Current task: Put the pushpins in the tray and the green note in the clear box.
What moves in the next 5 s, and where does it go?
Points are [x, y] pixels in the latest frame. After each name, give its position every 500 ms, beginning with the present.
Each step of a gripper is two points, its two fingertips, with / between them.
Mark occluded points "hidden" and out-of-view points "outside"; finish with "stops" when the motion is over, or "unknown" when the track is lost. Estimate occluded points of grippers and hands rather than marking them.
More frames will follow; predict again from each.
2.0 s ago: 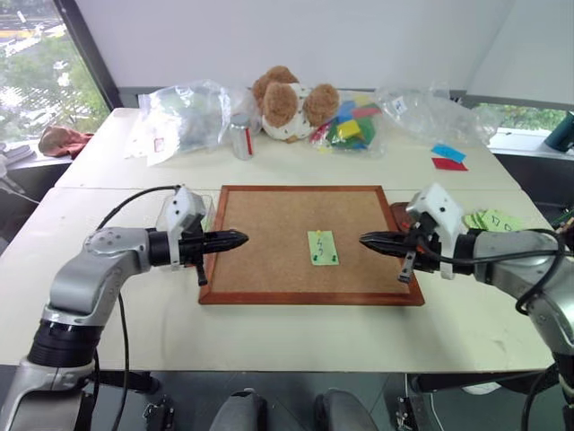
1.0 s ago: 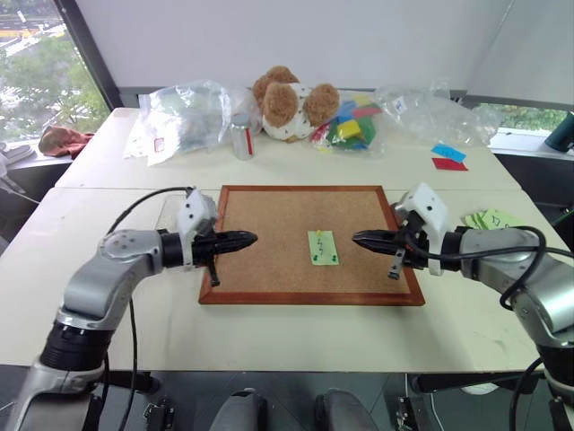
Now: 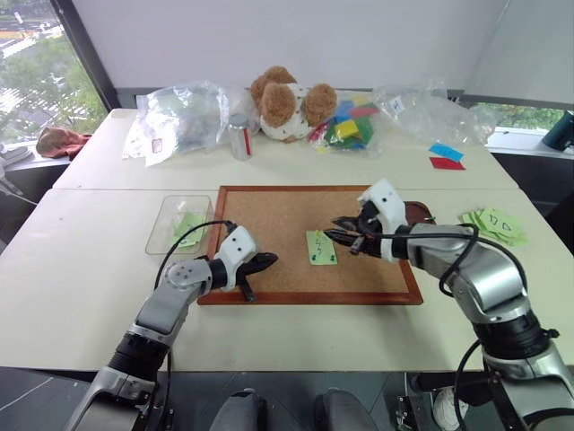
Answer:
yellow pushpin: [317, 233] [314, 233] [312, 233] [311, 233] [314, 220] [357, 186] hidden [404, 206] hidden [404, 206] [404, 206]
right gripper: [323, 232]/[331, 221] [308, 232]/[322, 216] [307, 233]/[316, 224] [308, 233]/[310, 231] [311, 219]/[314, 217] [360, 189]/[363, 187] [395, 210]/[397, 207] [387, 208]/[406, 201] [356, 223]/[381, 204] [319, 268]/[333, 251] [317, 263]/[330, 247]

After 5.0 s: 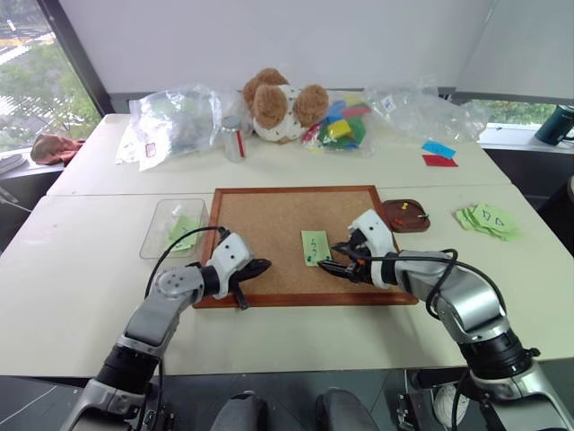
green pushpin: [327, 259] [339, 244] [369, 209] [403, 202] [409, 215] hidden hidden [406, 221] stops
green pushpin: [309, 259] [309, 259] [310, 259] [310, 260] [310, 260] [310, 260] [310, 260] [312, 260] [312, 260] [312, 260] [318, 234]
green paper note: [317, 248] [317, 248] [317, 249] [317, 249] [317, 249] [317, 249] [317, 249] [319, 249] [319, 249] [319, 249] [326, 222]
right gripper: [317, 263]/[330, 247] [334, 244]/[337, 242] [365, 208]/[368, 206] [399, 201]/[402, 199] [402, 213]/[409, 209] [393, 213]/[412, 205] [343, 222]/[367, 201] [302, 254]/[317, 238] [304, 262]/[317, 249] [309, 260]/[311, 257] [315, 234]/[317, 232]

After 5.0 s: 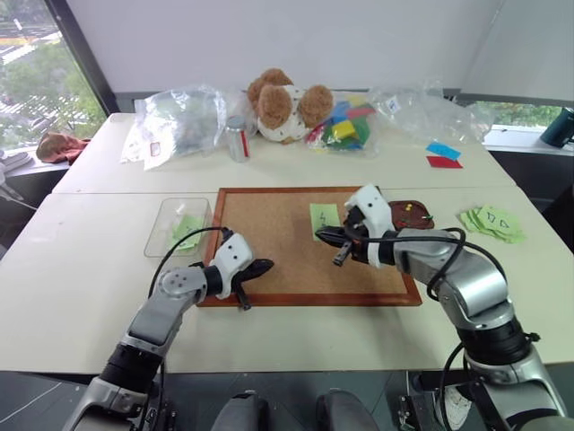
green pushpin: [318, 234] [315, 236] [309, 239] [303, 239] [303, 235] [303, 231] [314, 225] [362, 222] [409, 220] hidden hidden
green paper note: [326, 222] [320, 222] [313, 223] [305, 223] [302, 224] [299, 225] [298, 230] [293, 226] [289, 223] [281, 219] [272, 214]
left gripper: [274, 263]/[273, 261] [291, 245]/[289, 245] [312, 222]/[307, 226] [323, 212]/[318, 217] [317, 216]/[313, 220] [311, 220]/[308, 223] [306, 223]/[304, 224] [301, 218]/[299, 220] [296, 213]/[294, 215] [290, 209]/[288, 212] [280, 204]/[278, 206]
right gripper: [315, 234]/[317, 232] [311, 236]/[313, 234] [306, 239]/[307, 236] [300, 239]/[301, 236] [300, 235]/[301, 232] [300, 231]/[301, 229] [311, 225]/[312, 222] [359, 223]/[360, 220] [407, 220]/[408, 218] [396, 225]/[401, 216] [370, 232]/[380, 210]

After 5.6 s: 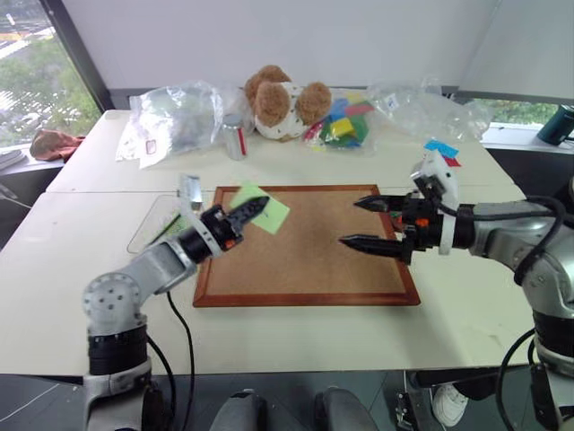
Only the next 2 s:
green paper note: [260, 208] [221, 208] [189, 222] [173, 228] [170, 226]
left gripper: [269, 198]/[267, 200] [230, 193]/[228, 195] [197, 203]/[195, 205] [190, 203]/[177, 200] [196, 188]/[166, 176]
right gripper: [338, 239]/[353, 204] [325, 243]/[338, 205] [315, 243]/[327, 205] stops

